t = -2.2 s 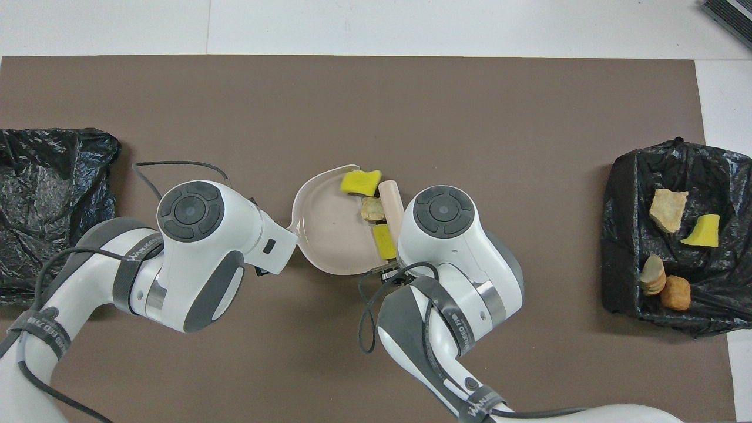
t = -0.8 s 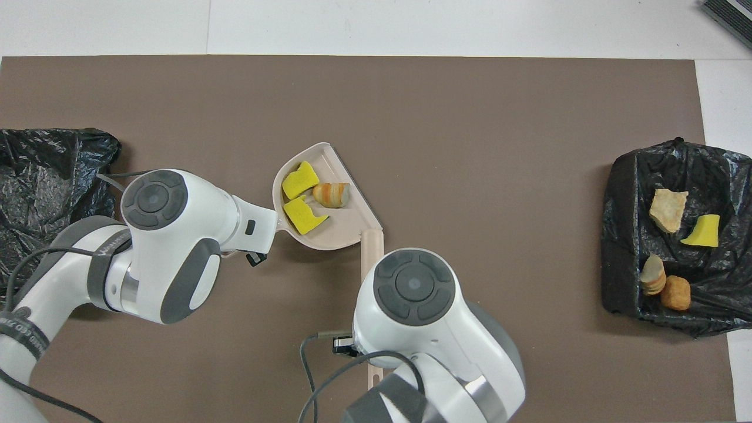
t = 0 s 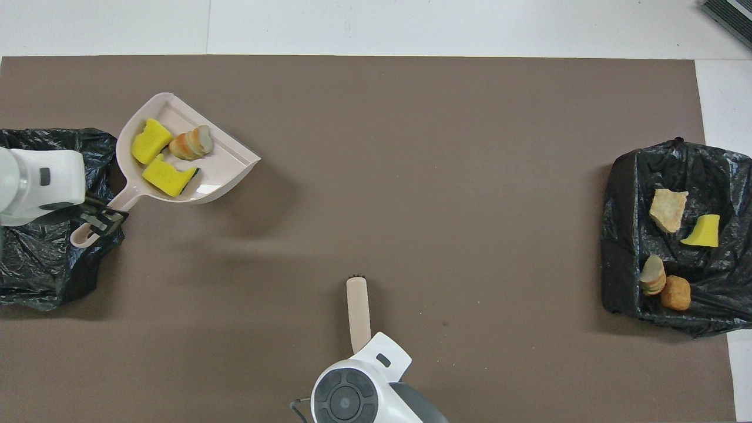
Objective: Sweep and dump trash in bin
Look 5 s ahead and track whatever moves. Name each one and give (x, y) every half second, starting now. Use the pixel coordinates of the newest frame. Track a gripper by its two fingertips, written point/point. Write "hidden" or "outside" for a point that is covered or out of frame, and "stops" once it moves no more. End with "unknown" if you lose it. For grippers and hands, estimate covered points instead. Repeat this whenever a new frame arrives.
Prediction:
beige dustpan: (176, 156) (69, 160) (28, 207) (4, 235) hidden hidden (2, 197) (38, 156) (133, 120) (249, 122) (326, 138)
yellow sponge piece: (150, 140) (37, 142) hidden hidden hidden (4, 180) (2, 183) (2, 183) hidden hidden (2, 183)
yellow sponge piece: (169, 177) (57, 183) hidden hidden hidden hidden hidden hidden hidden hidden hidden
bread piece: (192, 143) (83, 147) hidden hidden (18, 203) (34, 197) (34, 197) (34, 197) (34, 197) hidden (34, 197)
robot's left gripper: (122, 216)/(109, 206) outside outside outside outside outside outside outside (93, 189)/(72, 179) (239, 194)/(219, 190) (326, 197)/(310, 196)
robot's right gripper: (374, 387)/(361, 388) (373, 381)/(361, 382) (384, 371)/(343, 374) (420, 341)/(366, 347) (501, 291)/(443, 307) (611, 246)/(555, 271) (677, 217)/(613, 234) (709, 208)/(641, 212) (708, 212)/(641, 218) (691, 217)/(627, 221) (694, 215)/(630, 218)

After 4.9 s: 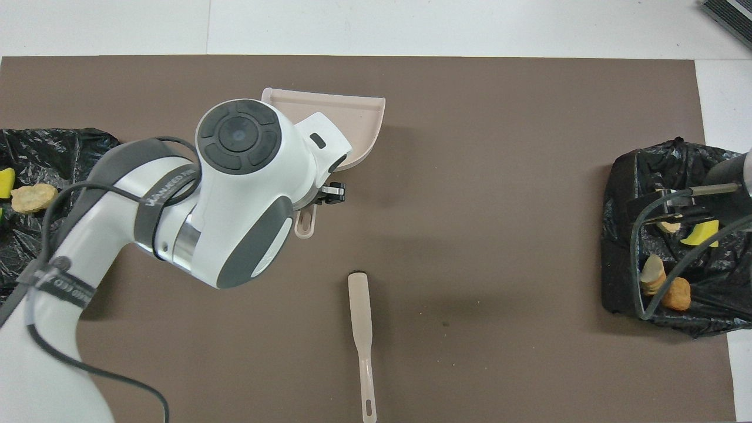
beige dustpan: (320, 136) (351, 147) (354, 154) stops
robot's left gripper: (316, 198)/(299, 197) (349, 200)/(334, 199) (356, 204)/(341, 204) (362, 201)/(341, 203) (347, 175)/(301, 182) (246, 174)/(192, 177) (160, 192)/(96, 196) (105, 215)/(31, 223) (73, 245)/outside (69, 248)/outside (56, 238)/outside

